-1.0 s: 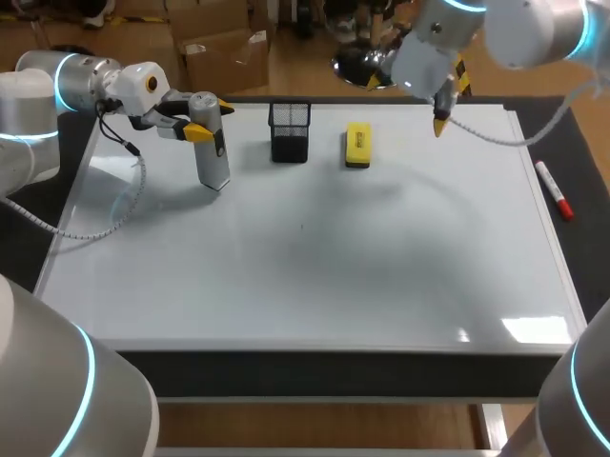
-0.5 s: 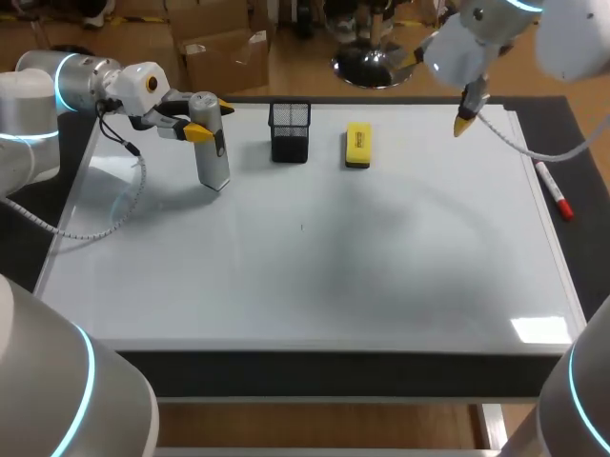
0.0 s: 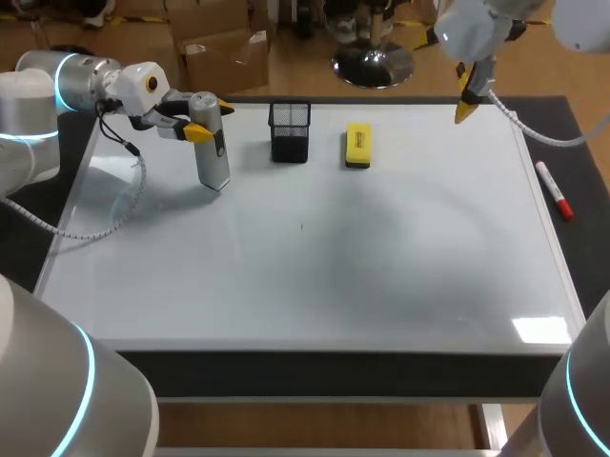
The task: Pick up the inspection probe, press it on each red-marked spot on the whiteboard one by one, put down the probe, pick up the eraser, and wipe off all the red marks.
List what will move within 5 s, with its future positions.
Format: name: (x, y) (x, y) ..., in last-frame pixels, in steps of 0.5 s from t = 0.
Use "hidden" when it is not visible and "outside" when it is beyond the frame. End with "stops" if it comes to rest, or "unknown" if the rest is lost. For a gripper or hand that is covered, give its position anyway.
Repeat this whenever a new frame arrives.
gray inspection probe: (210, 141) (210, 141) (210, 141) (219, 118) (228, 95) (235, 76) (240, 74) (259, 66) (278, 64) (286, 68) (288, 72)
robot's left gripper: (218, 119) (218, 119) (219, 119) (229, 91) (239, 63) (245, 50) (246, 46) (270, 33) (288, 32) (299, 37) (297, 43)

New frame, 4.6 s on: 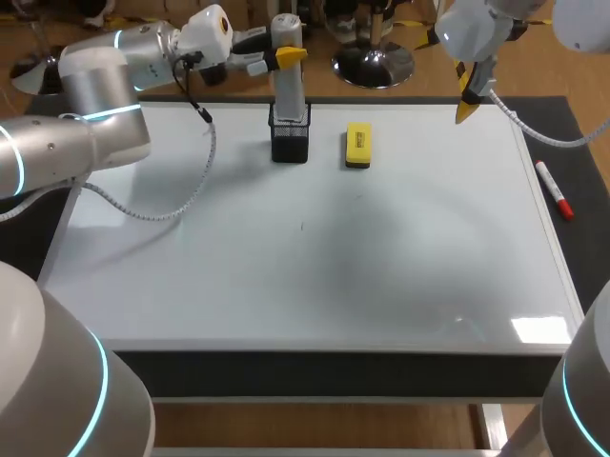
gray inspection probe: (288, 69) (288, 73) (289, 77) (289, 72) (289, 68) (289, 68) (291, 74) (292, 80) (293, 89) (295, 97) (295, 100)
robot's left gripper: (299, 38) (297, 43) (299, 48) (300, 42) (300, 37) (299, 34) (303, 38) (304, 49) (305, 59) (305, 66) (306, 72)

